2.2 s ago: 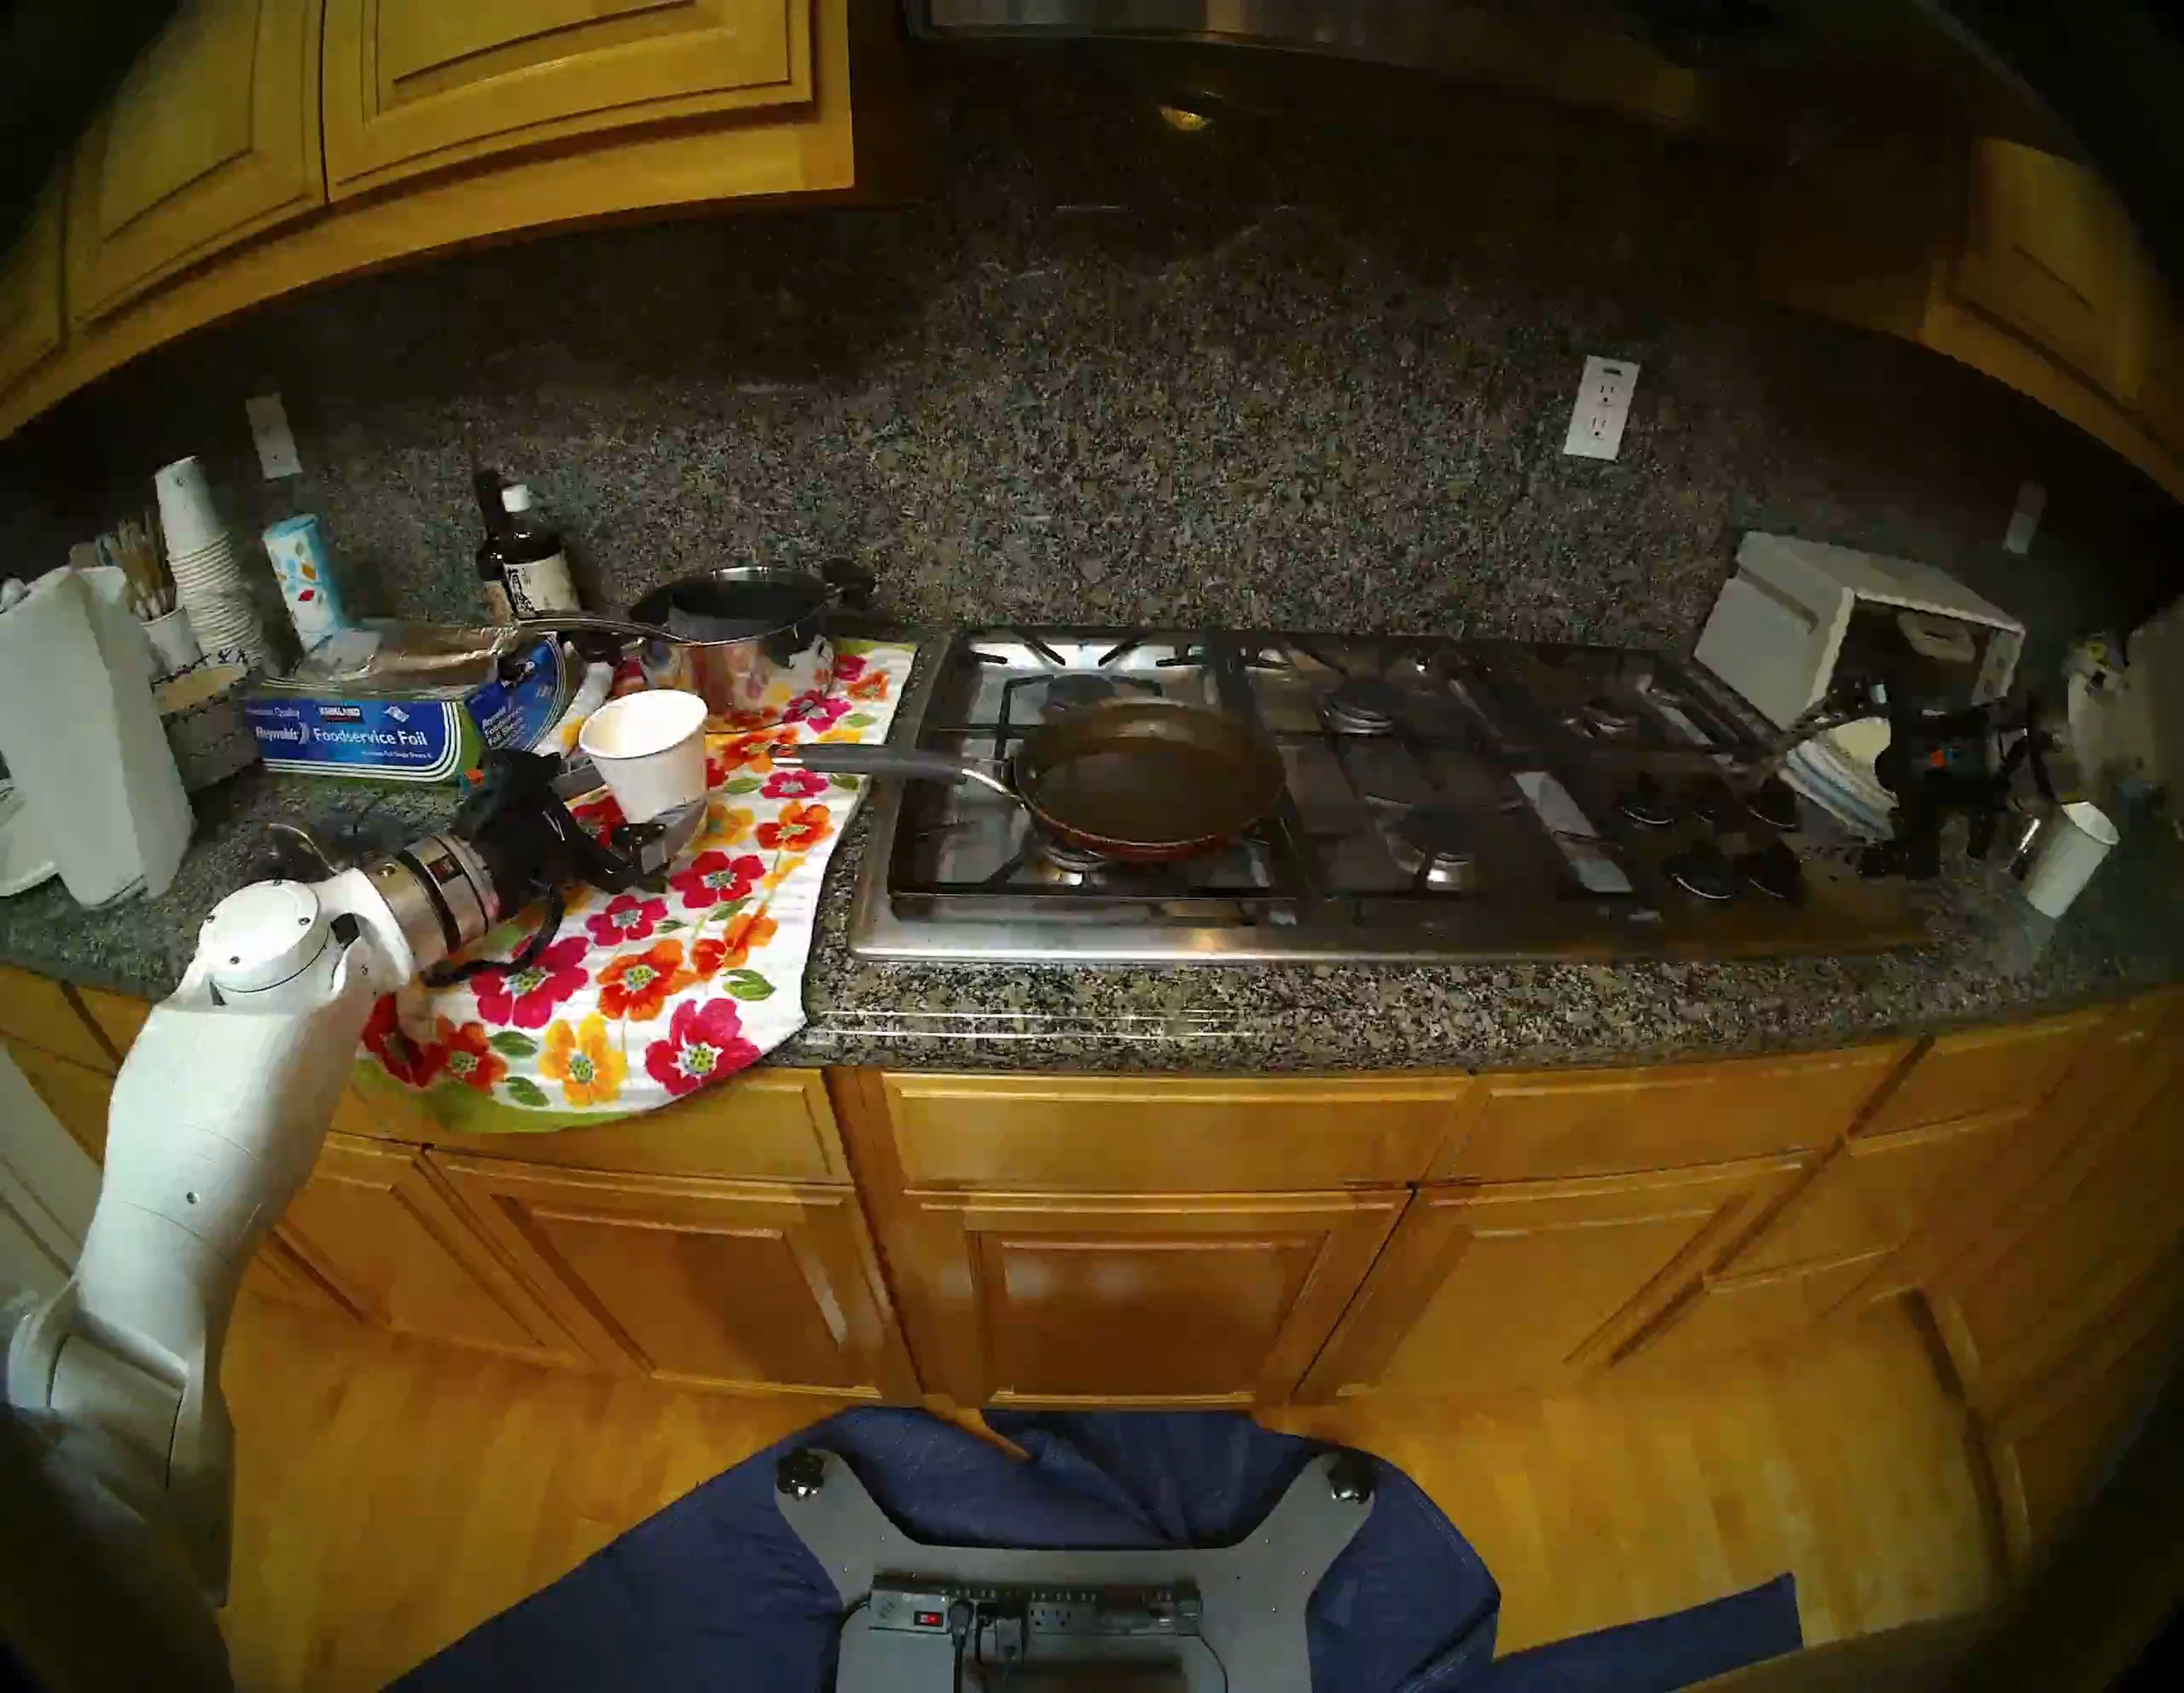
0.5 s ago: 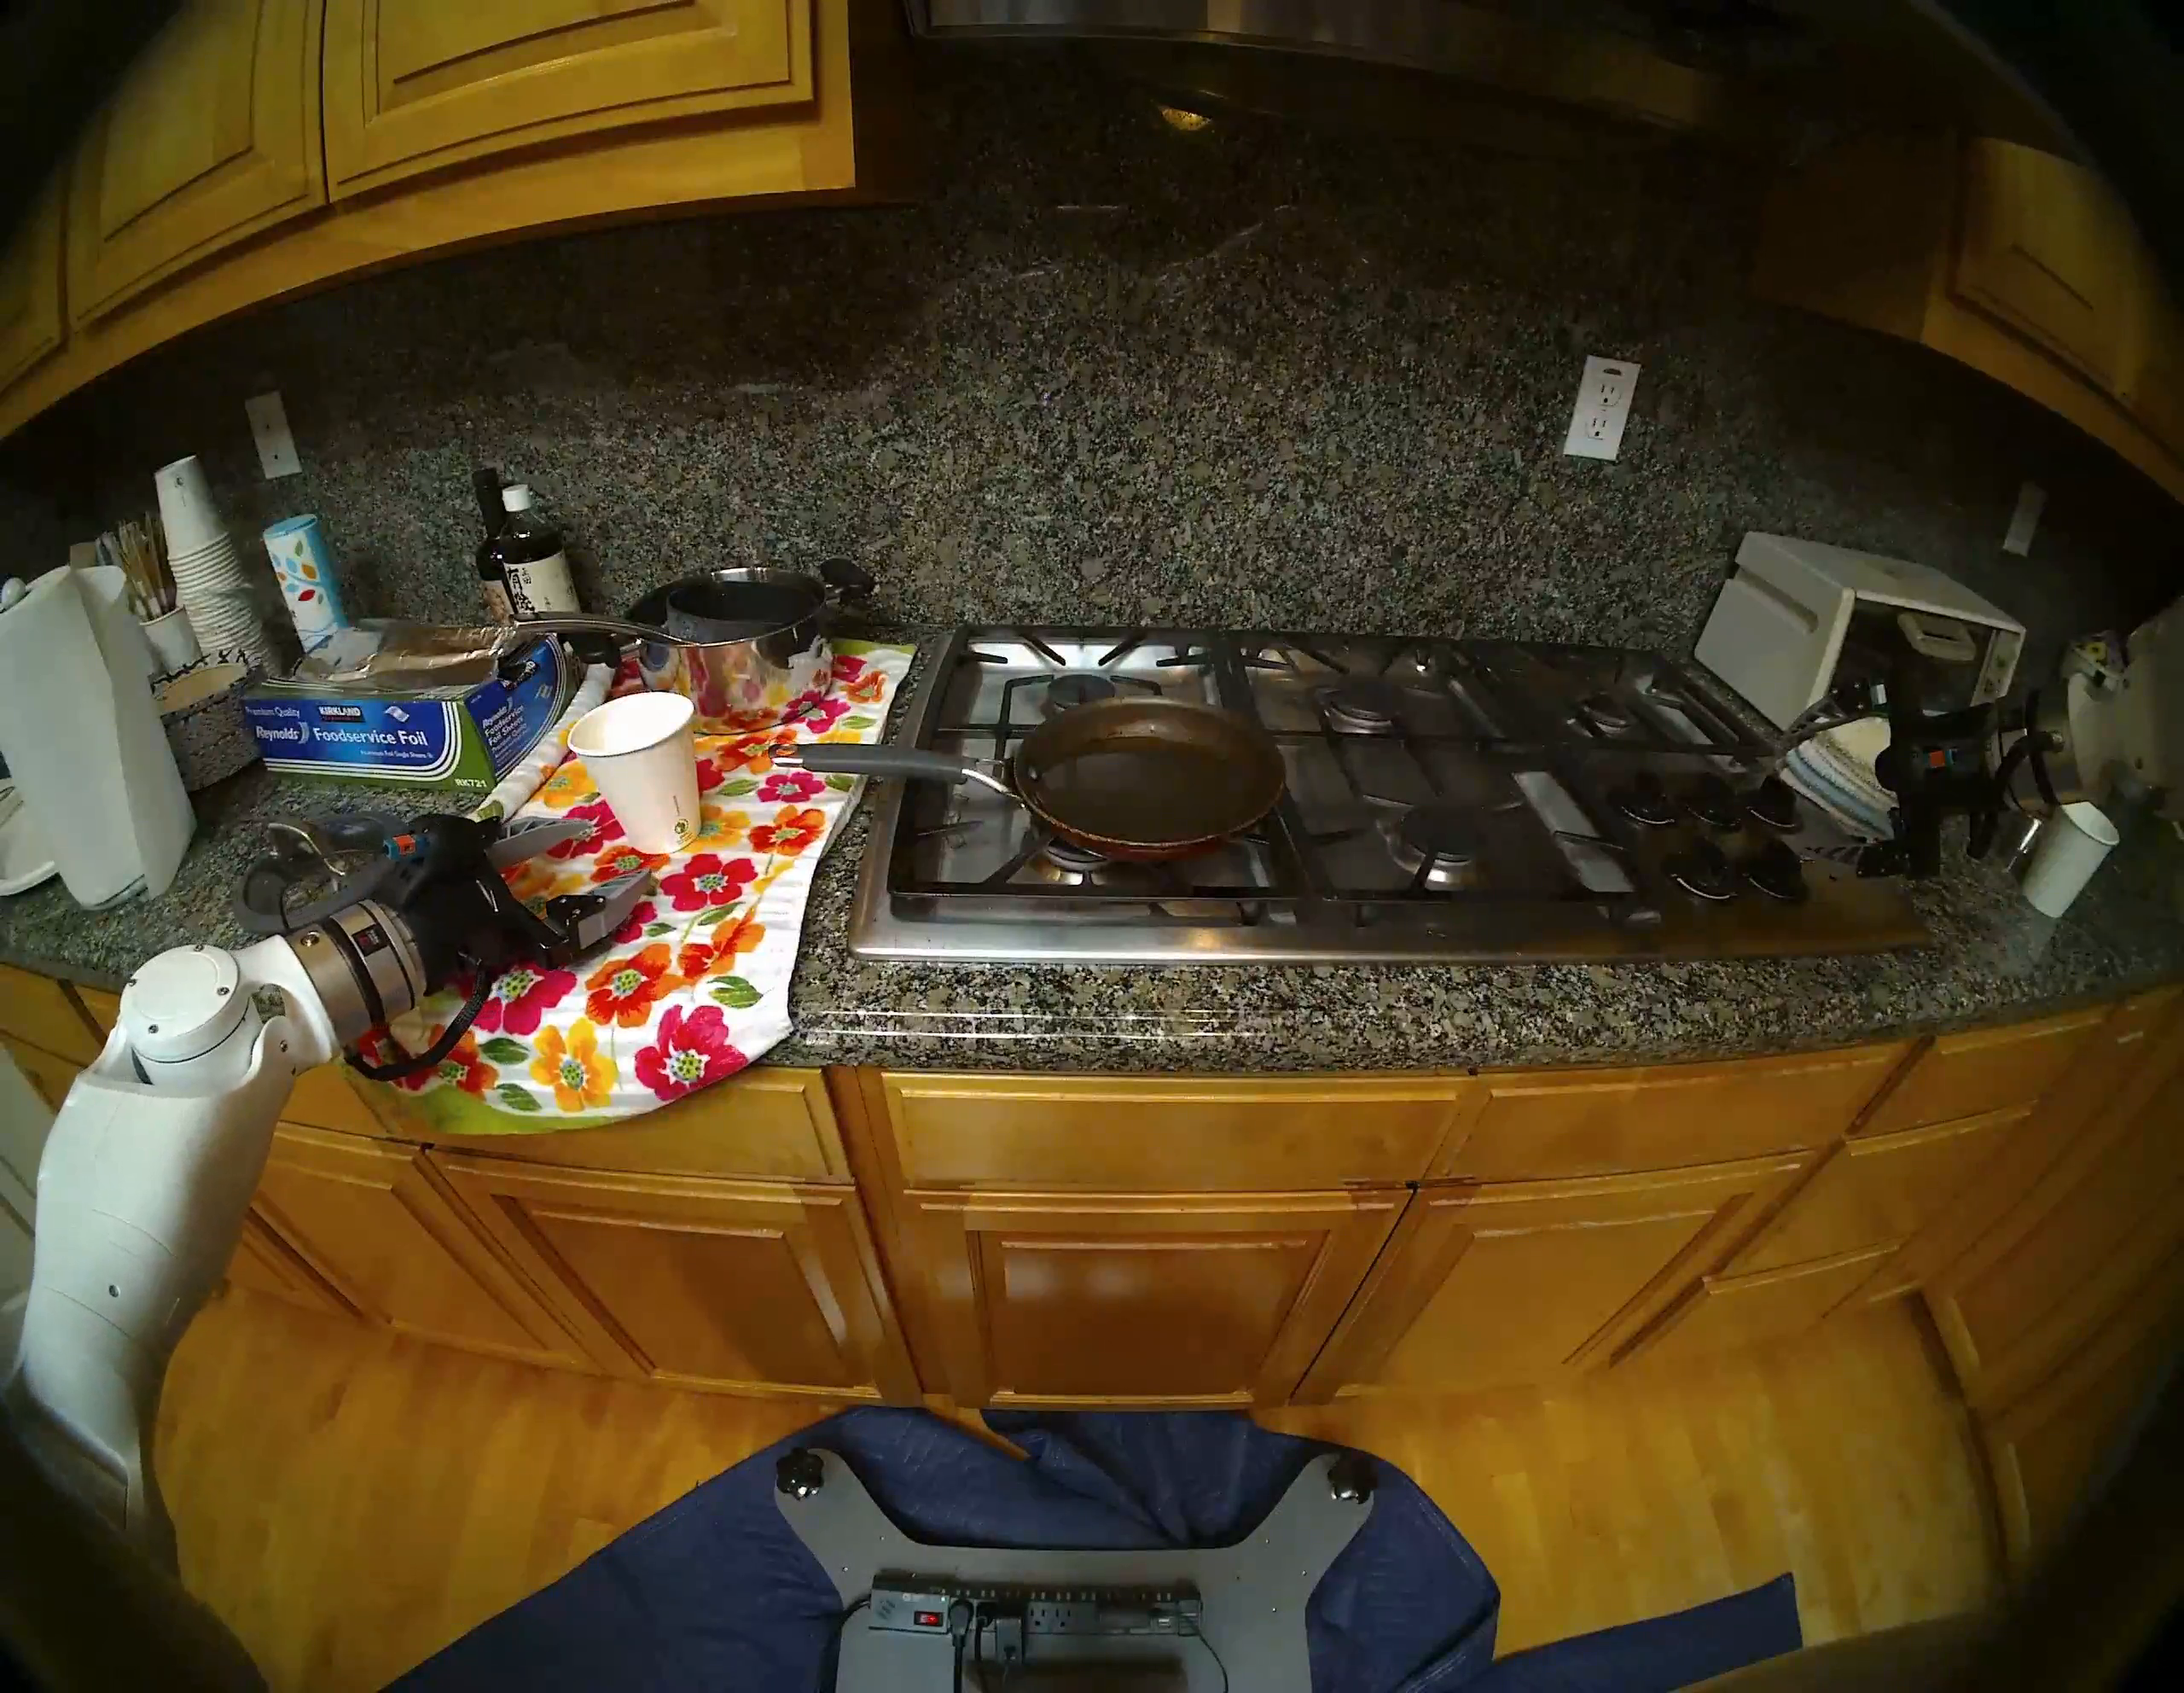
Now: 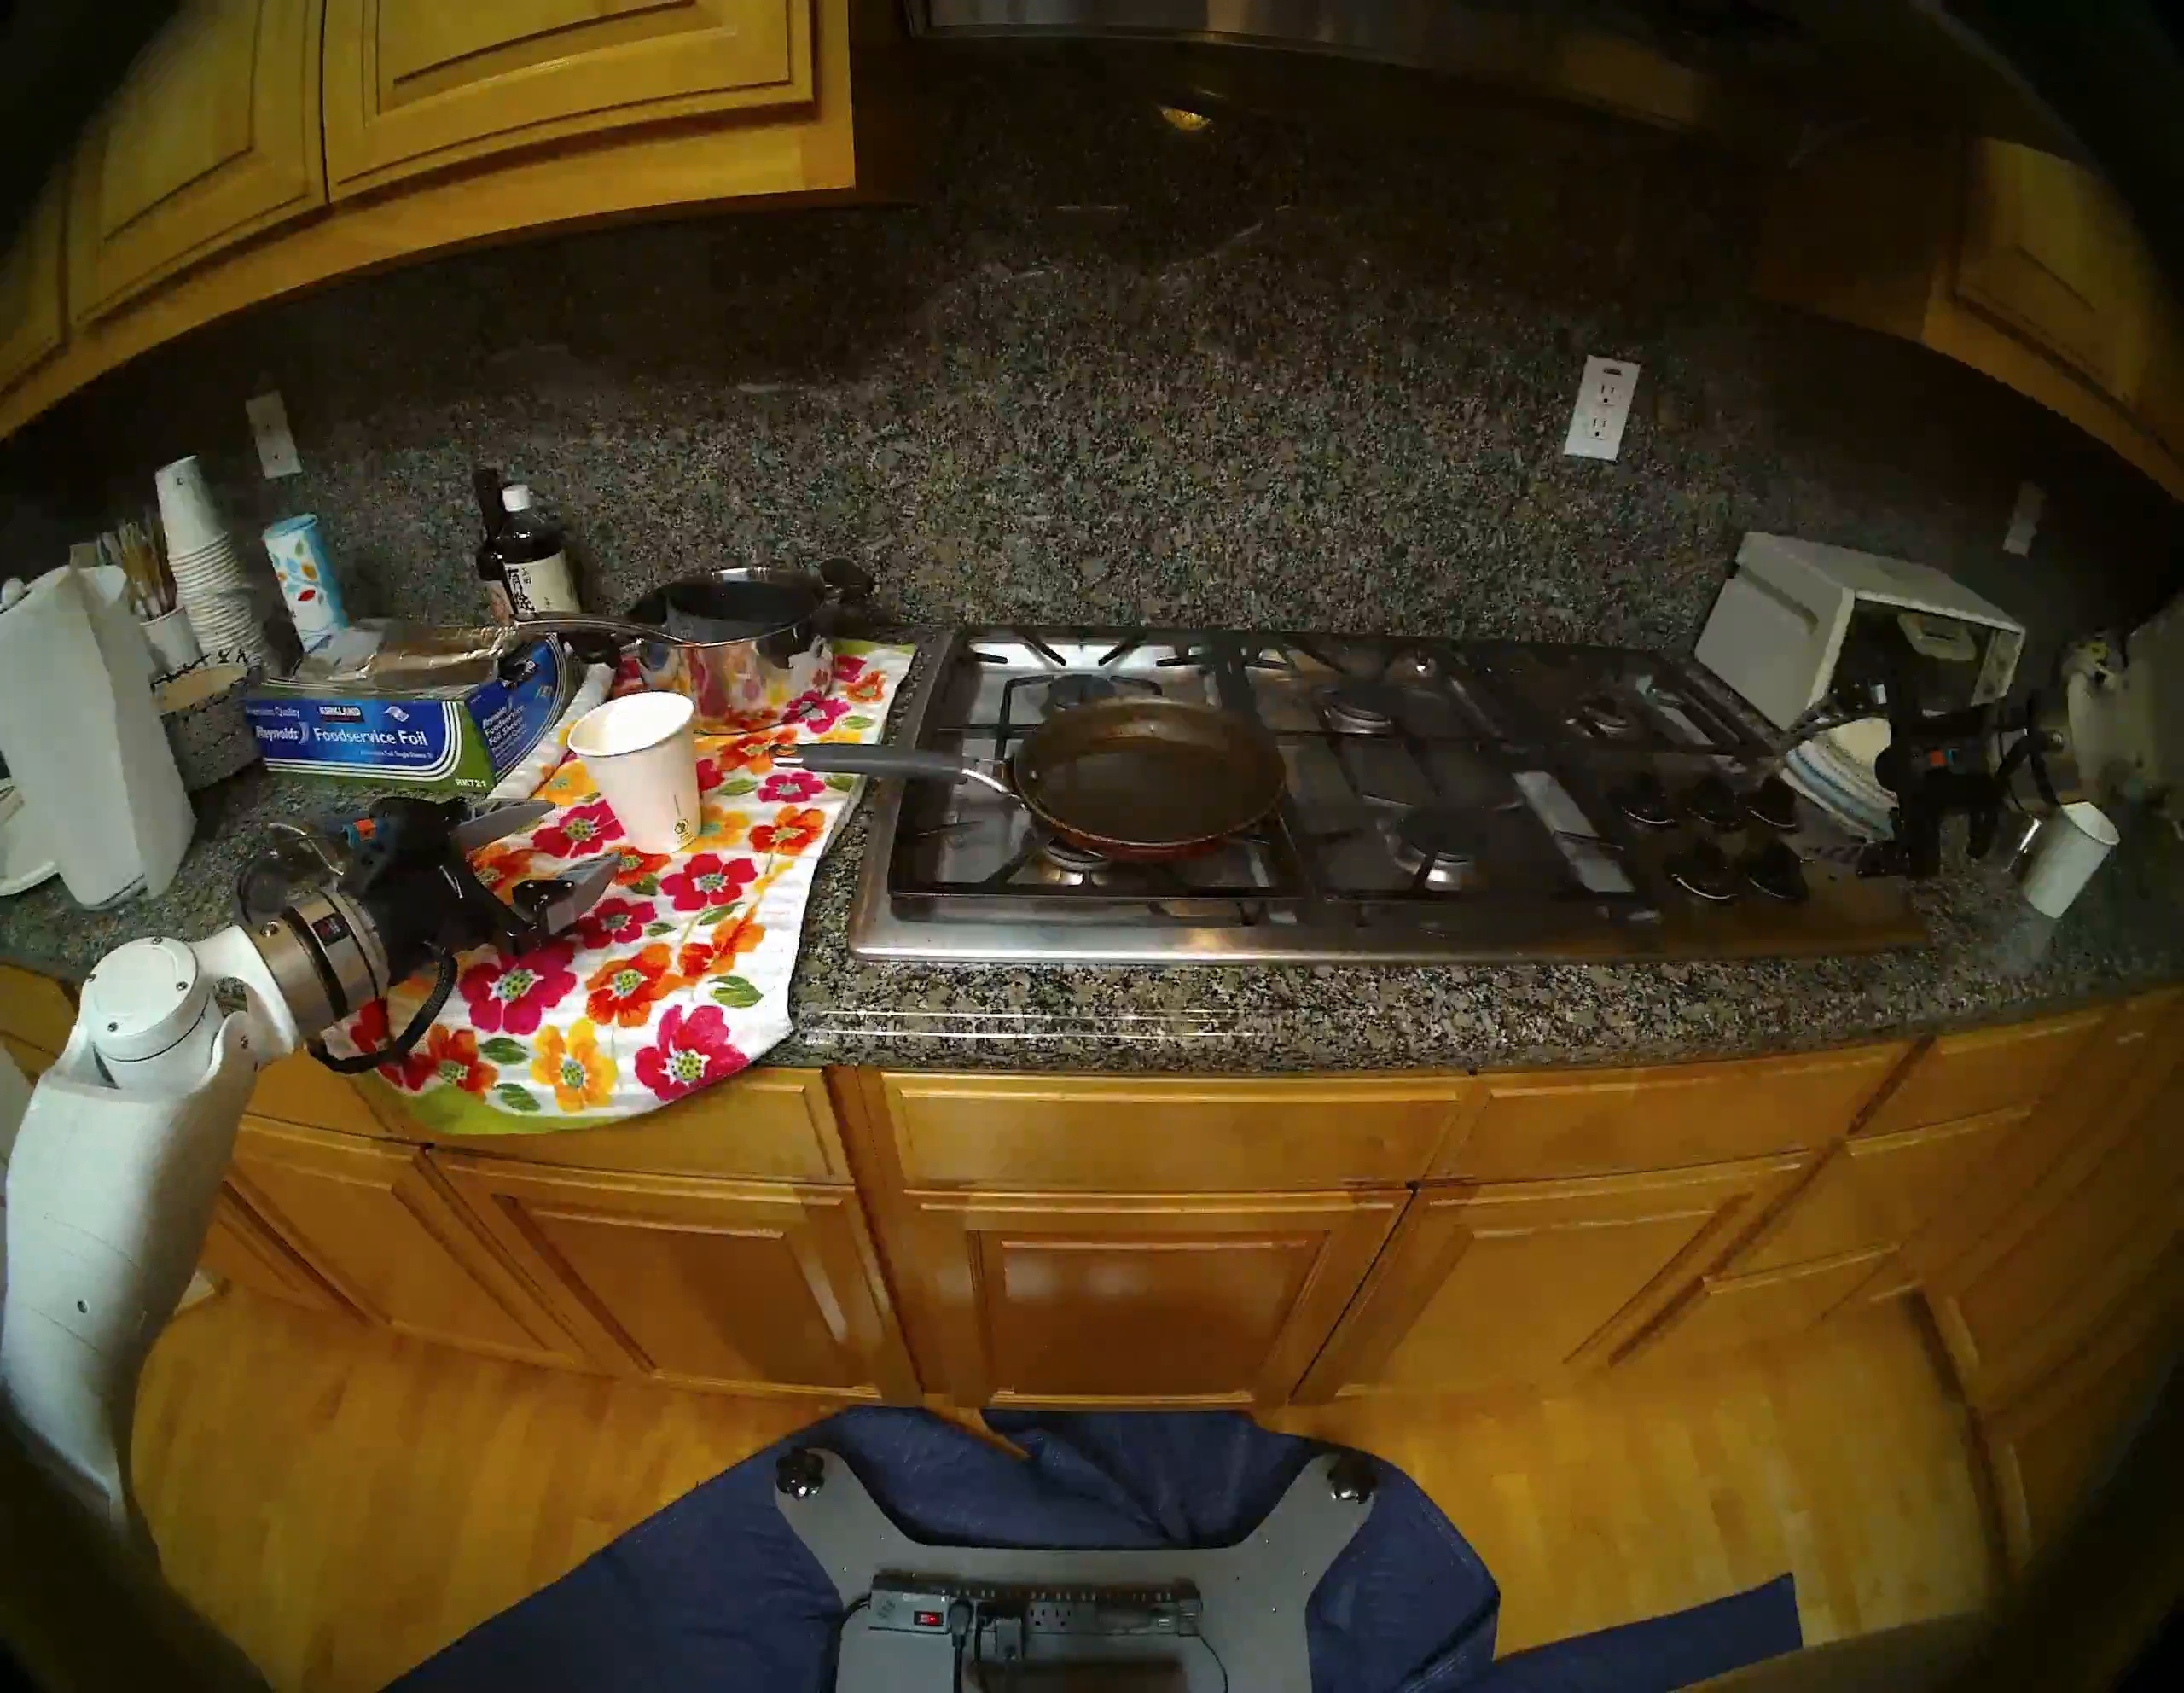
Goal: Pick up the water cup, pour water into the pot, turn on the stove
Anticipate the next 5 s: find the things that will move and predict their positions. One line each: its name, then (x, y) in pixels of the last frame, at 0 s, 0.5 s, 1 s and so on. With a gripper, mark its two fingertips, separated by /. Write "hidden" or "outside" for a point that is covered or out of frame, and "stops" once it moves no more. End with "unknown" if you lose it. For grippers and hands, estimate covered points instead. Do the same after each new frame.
robot's right gripper: (1841, 736)/(1854, 842) (1841, 736)/(1854, 842) (1841, 736)/(1854, 842) (1841, 736)/(1854, 842) (1816, 690)/(1817, 796) (1823, 667)/(1800, 767) (1840, 671)/(1804, 758) (1845, 674)/(1802, 750) (1849, 666)/(1805, 736) (1855, 670)/(1800, 718) (1820, 710)/(1760, 751)

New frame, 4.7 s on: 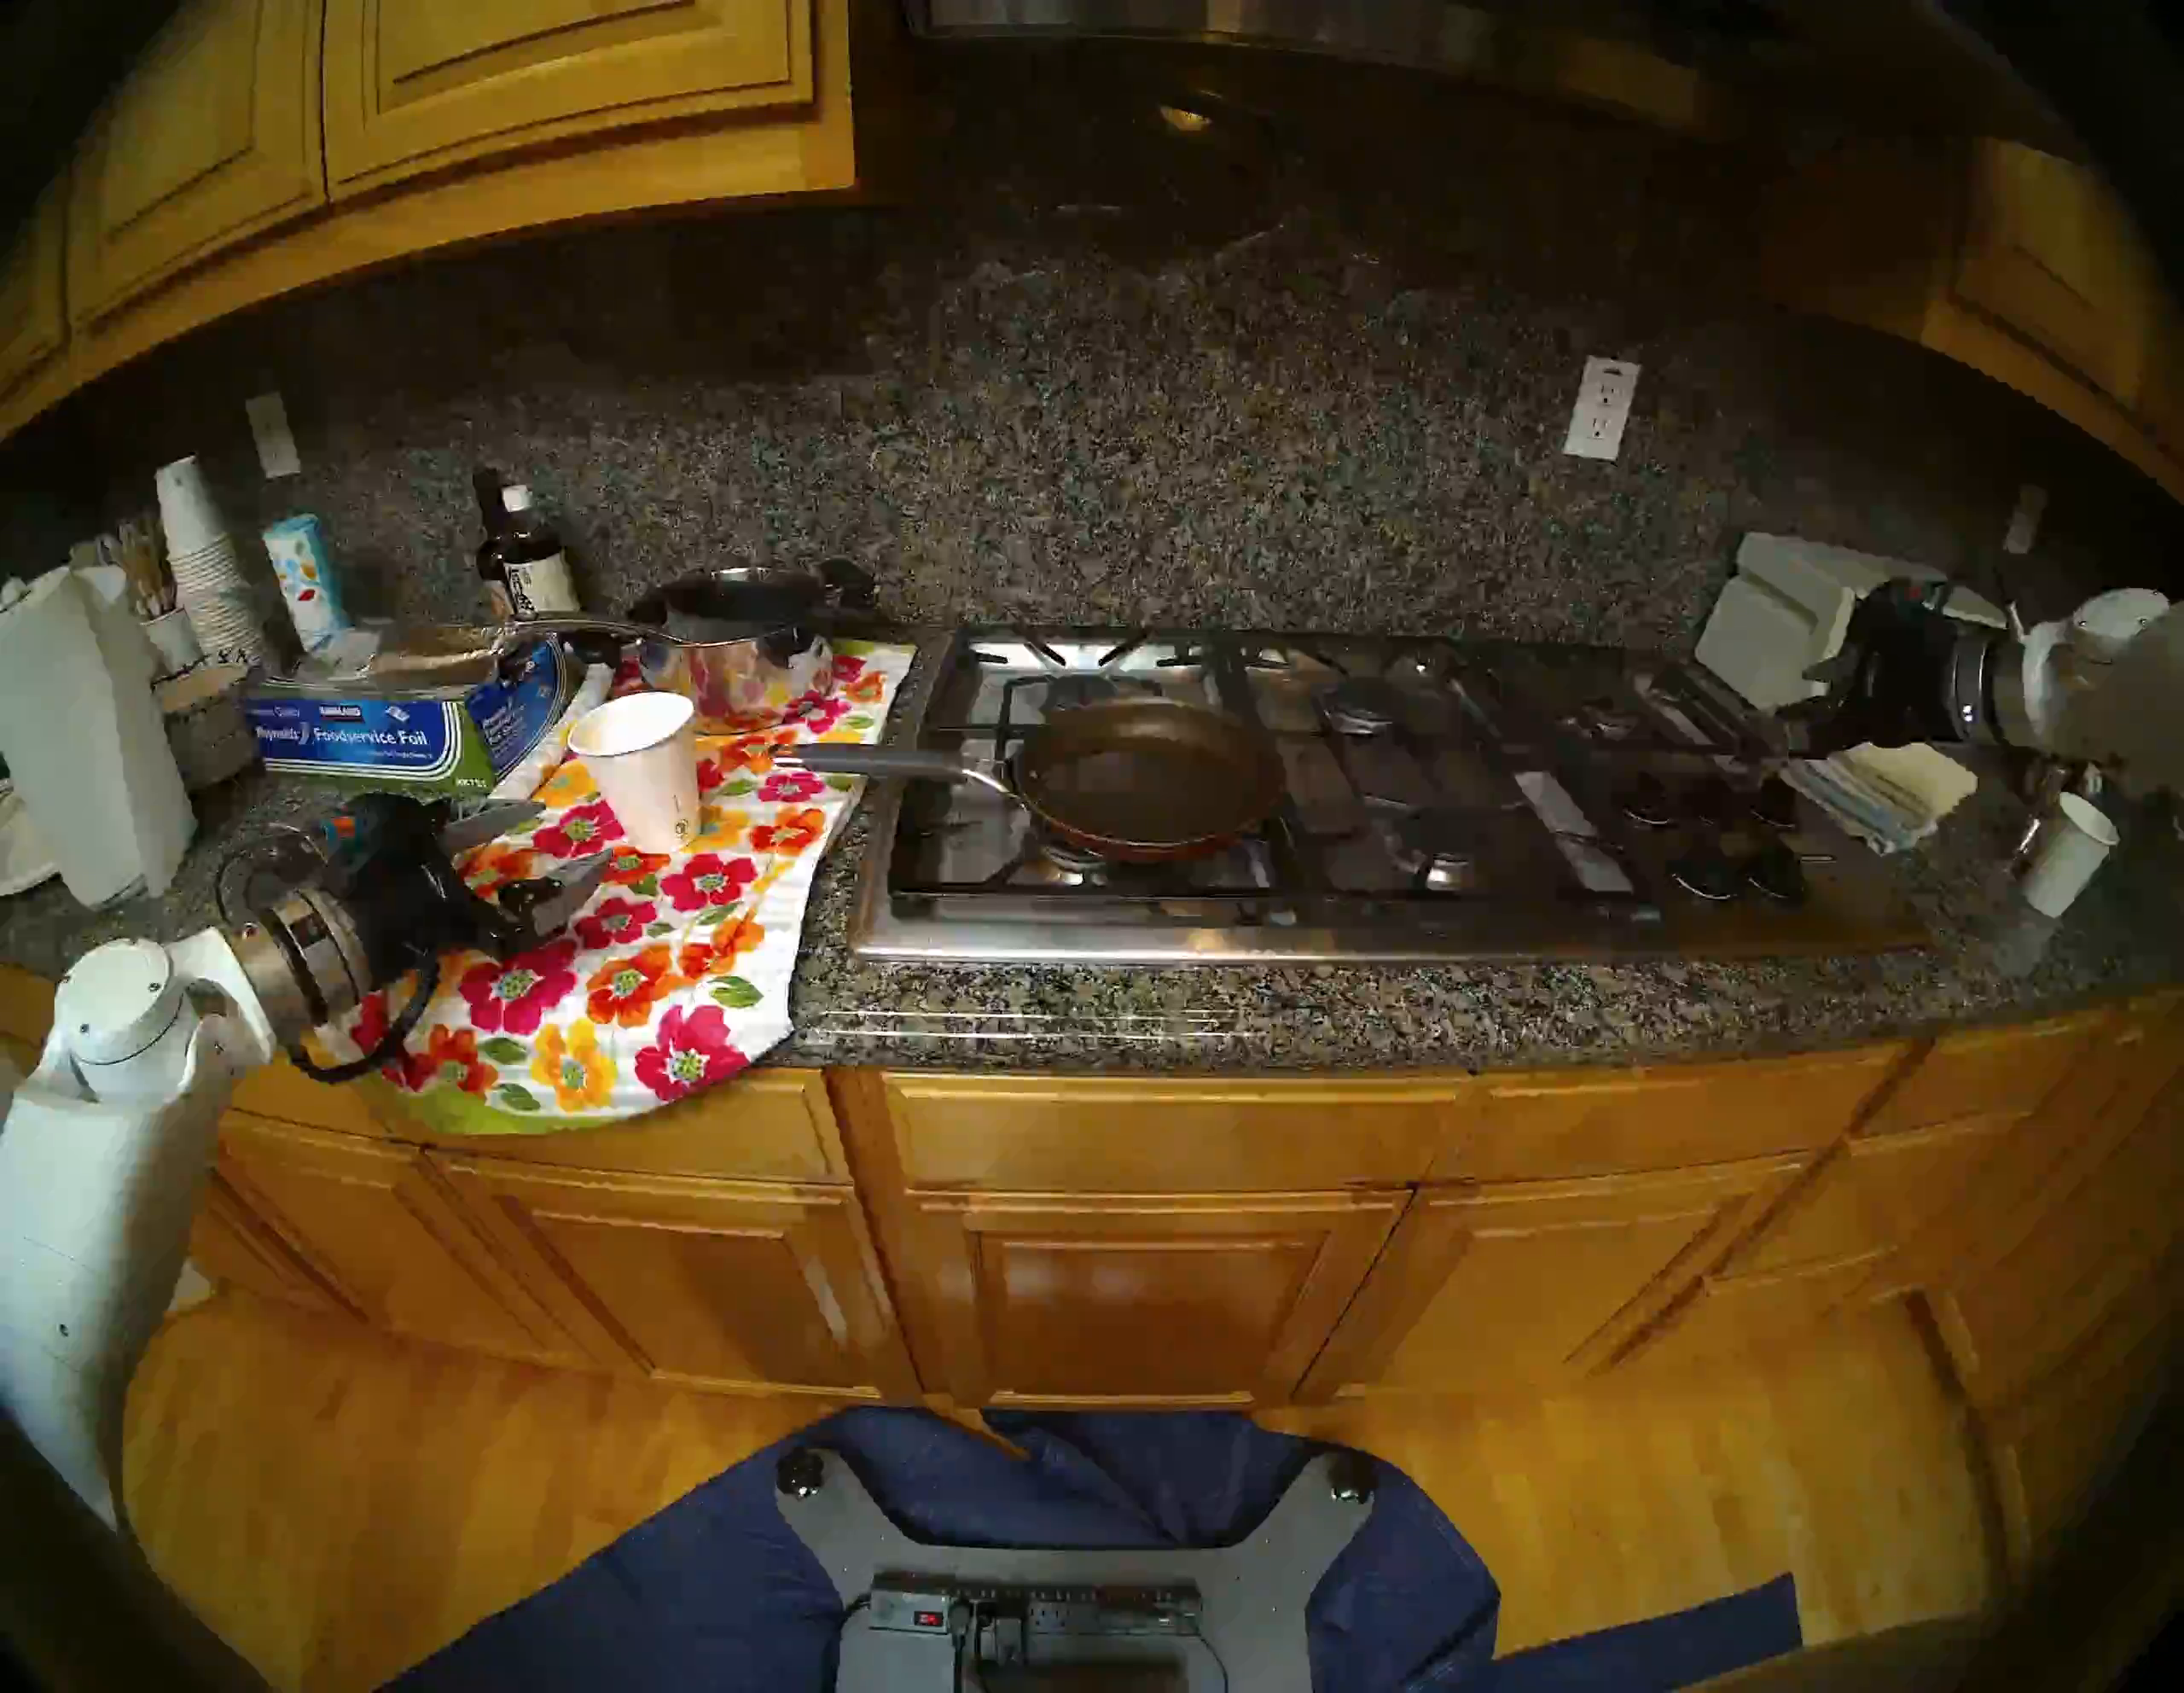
robot's right gripper: (1854, 677)/(1796, 719) (1808, 730)/(1746, 765) (1820, 733)/(1754, 757) (1809, 766)/(1741, 785) (1800, 791)/(1729, 807) (1796, 809)/(1722, 824) (1787, 817)/(1713, 831) (1770, 827)/(1696, 841) (1774, 851)/(1700, 867) (1779, 837)/(1706, 853) (1741, 850)/(1729, 853)

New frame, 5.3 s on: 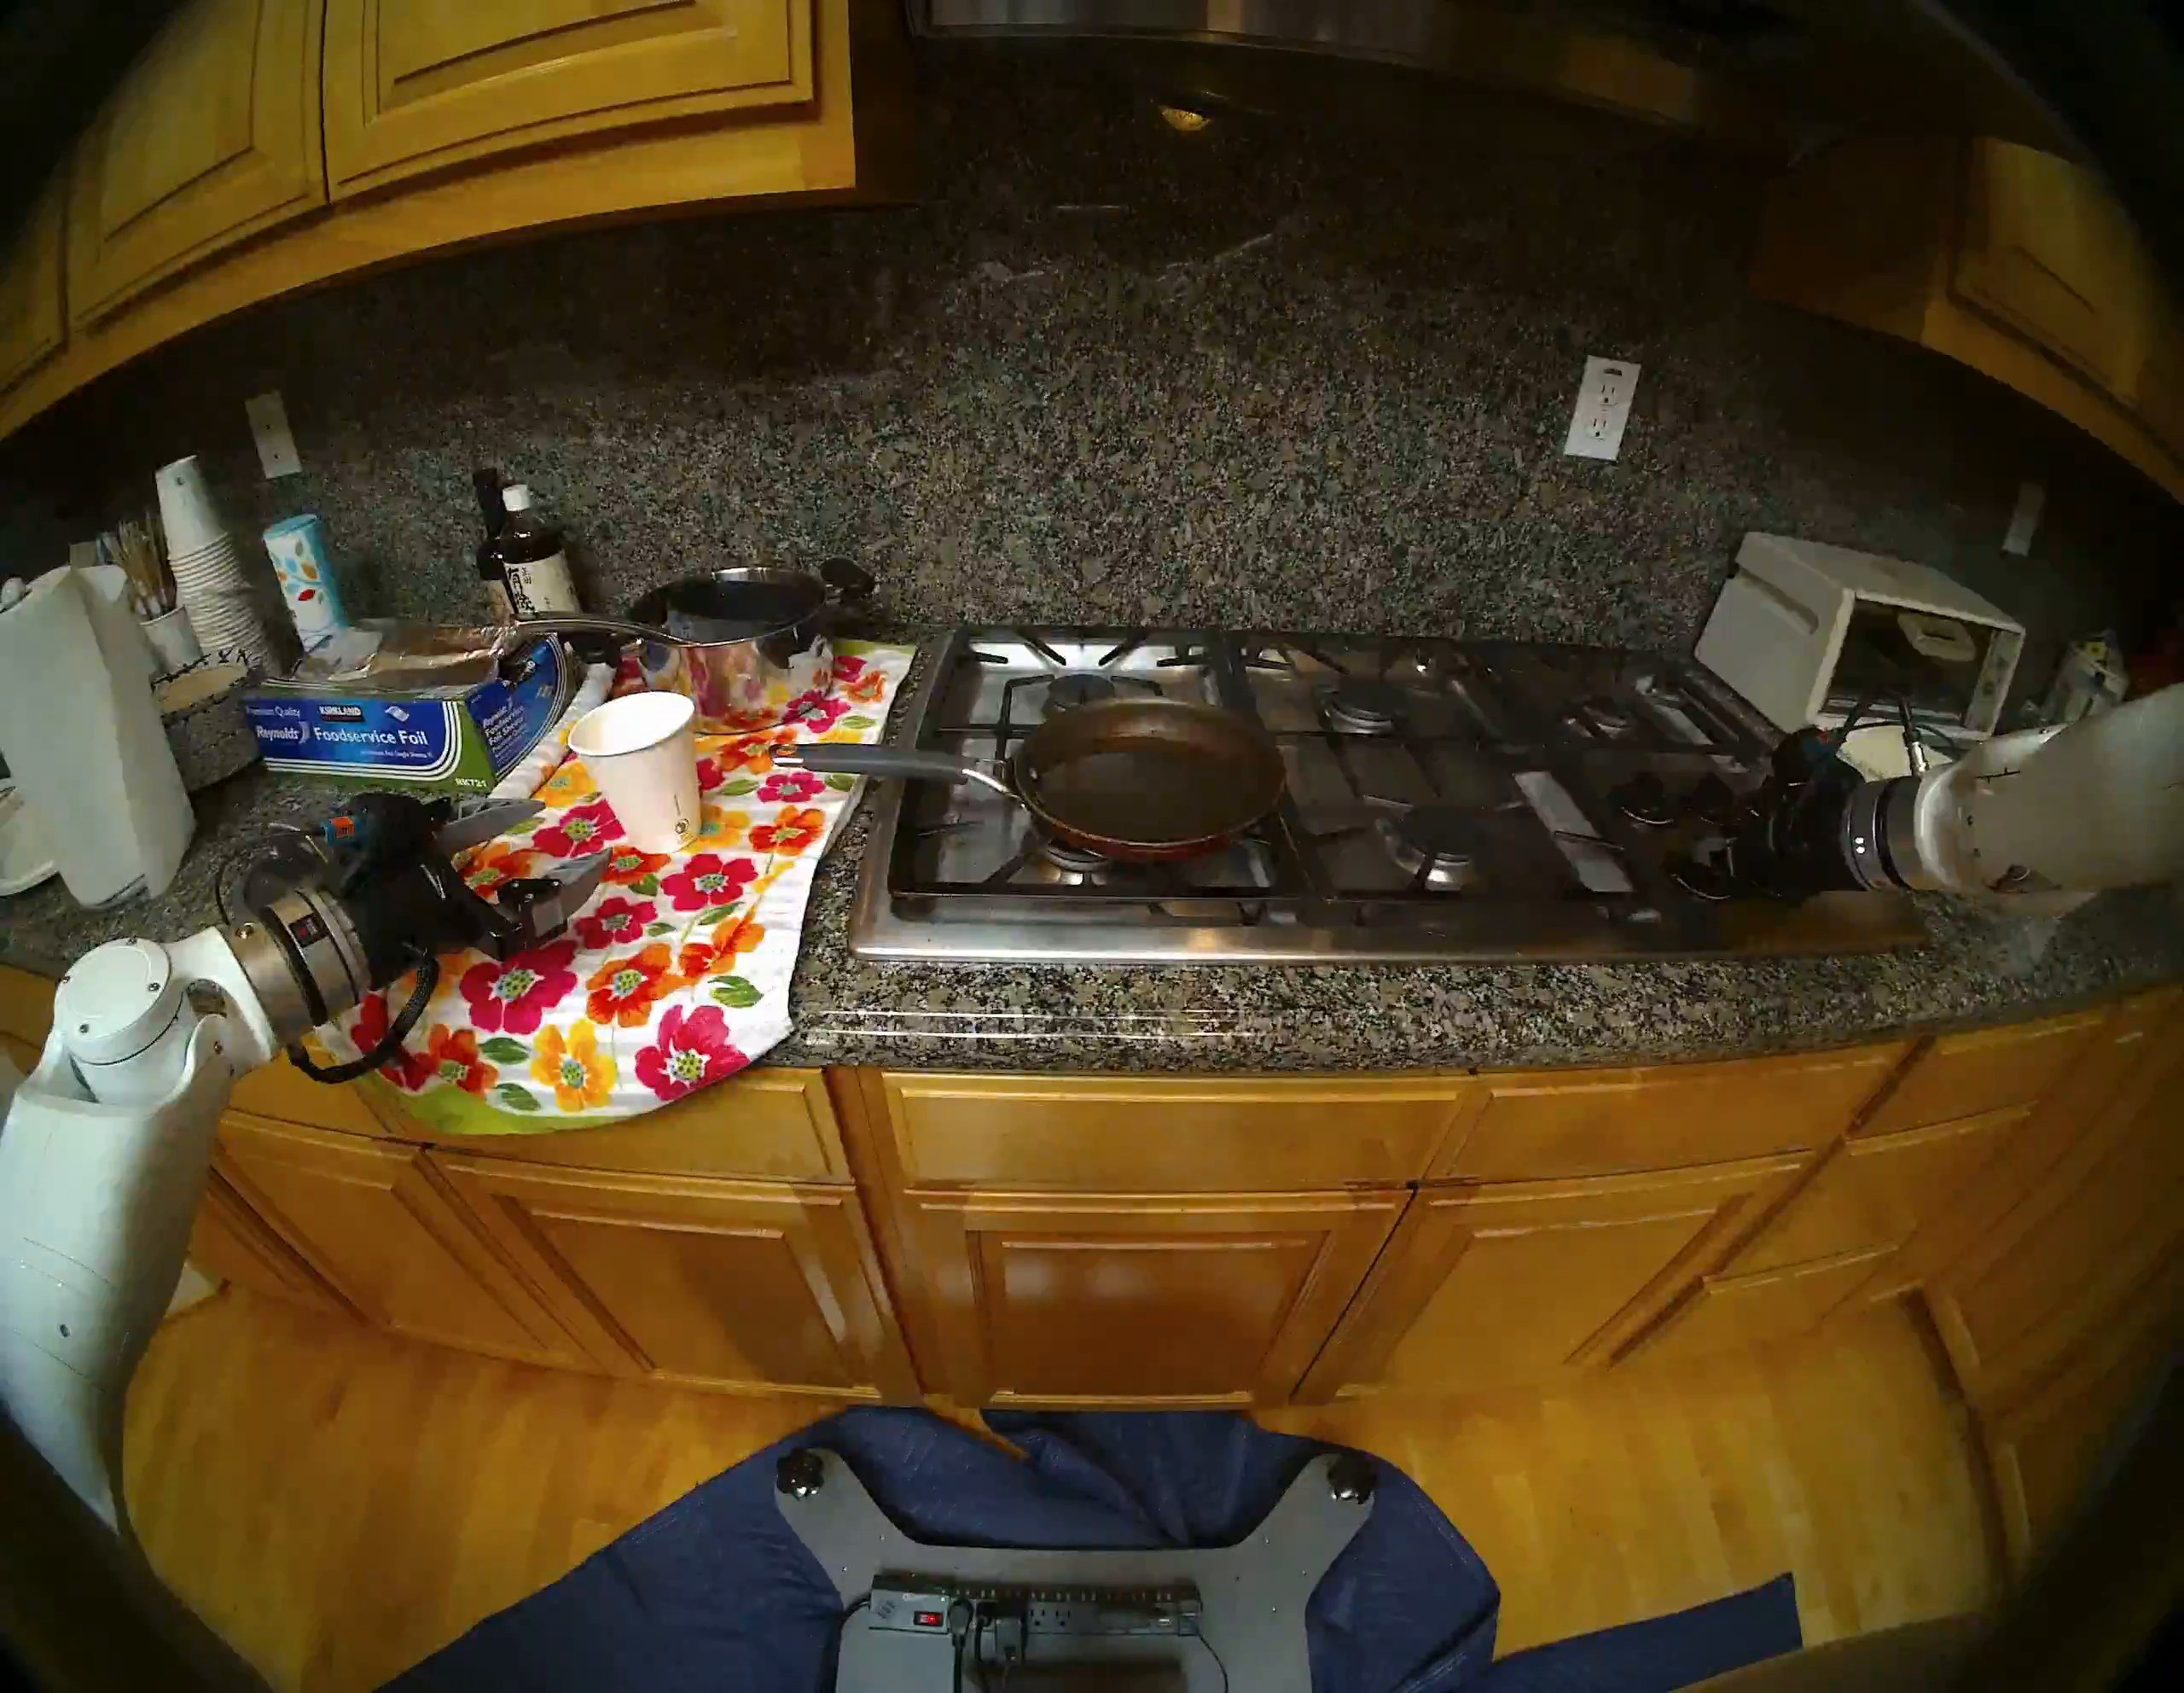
robot's right gripper: (1736, 855)/(1735, 856) (1744, 860)/(1742, 861) (1735, 858)/(1733, 859) (1739, 857)/(1738, 858) (1741, 856)/(1740, 858) (1742, 856)/(1741, 858) (1743, 854)/(1743, 856) (1708, 873)/(1707, 875) (1735, 847)/(1734, 849) (1771, 795)/(1753, 871) (1770, 808)/(1752, 877)

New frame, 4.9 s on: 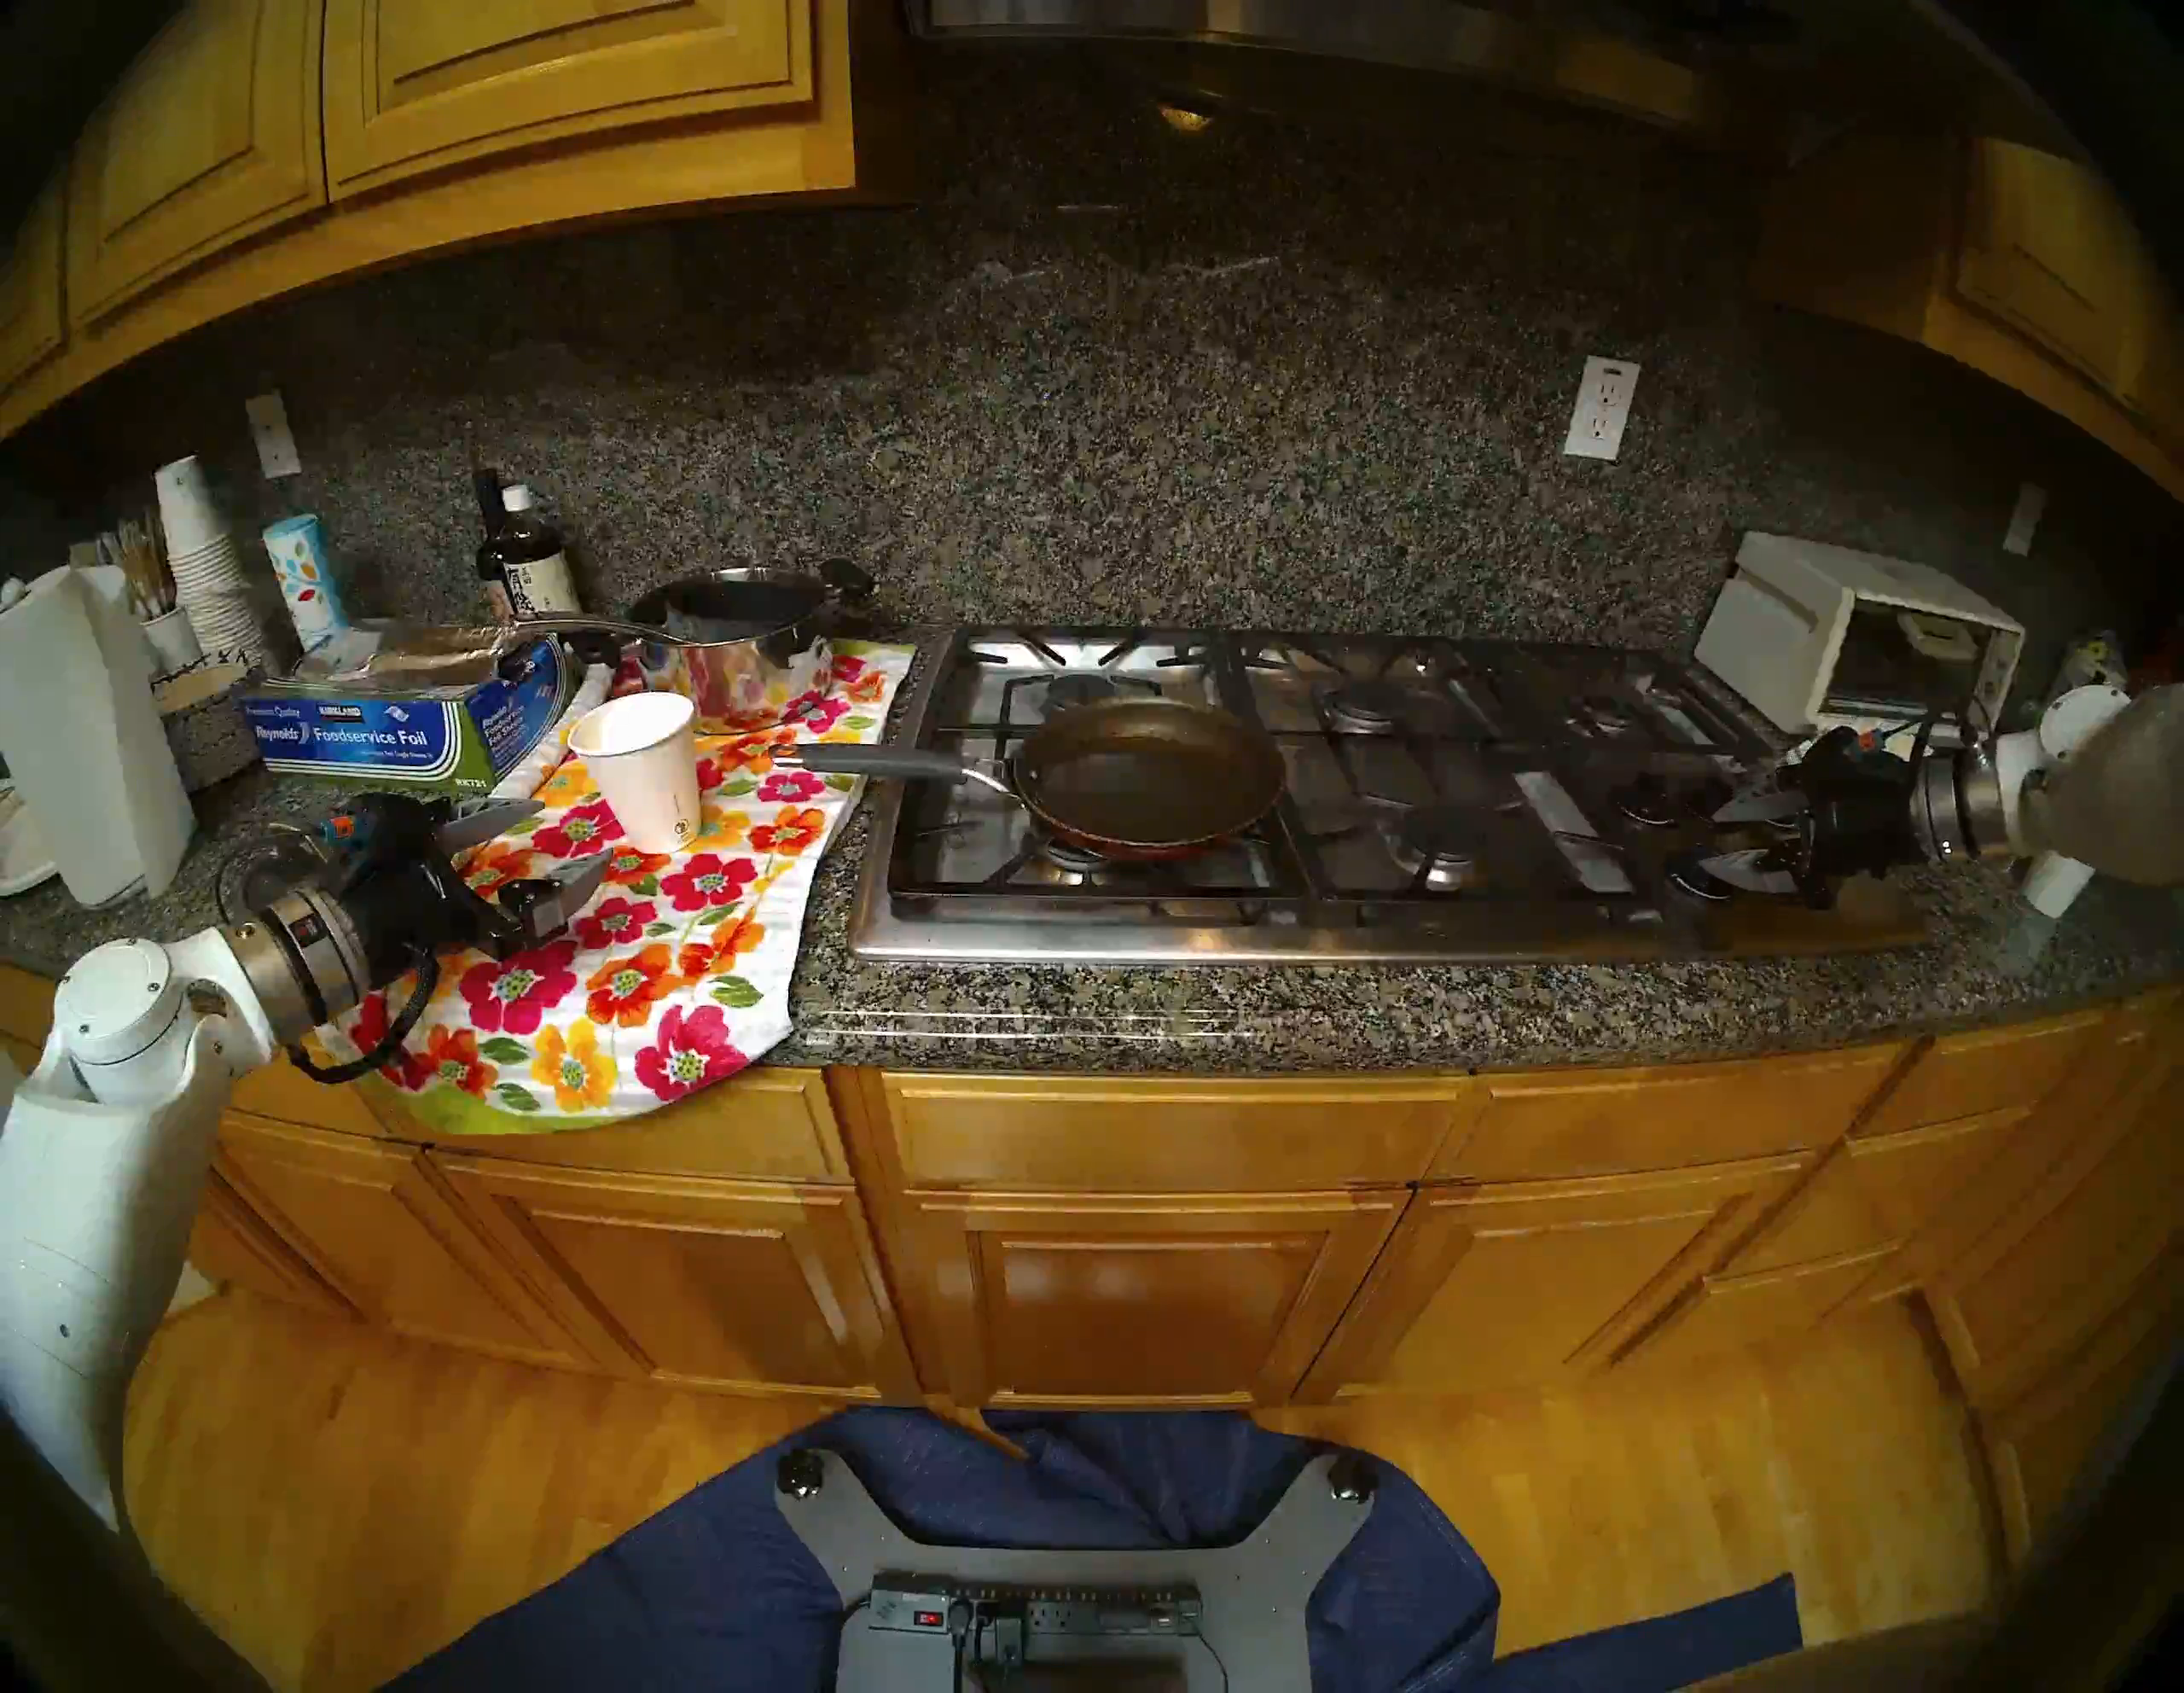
robot's right gripper: (1772, 804)/(1753, 877) (1750, 840)/(1749, 841) (1747, 843)/(1740, 875) (1753, 829)/(1741, 881) (1747, 844)/(1741, 868) stops

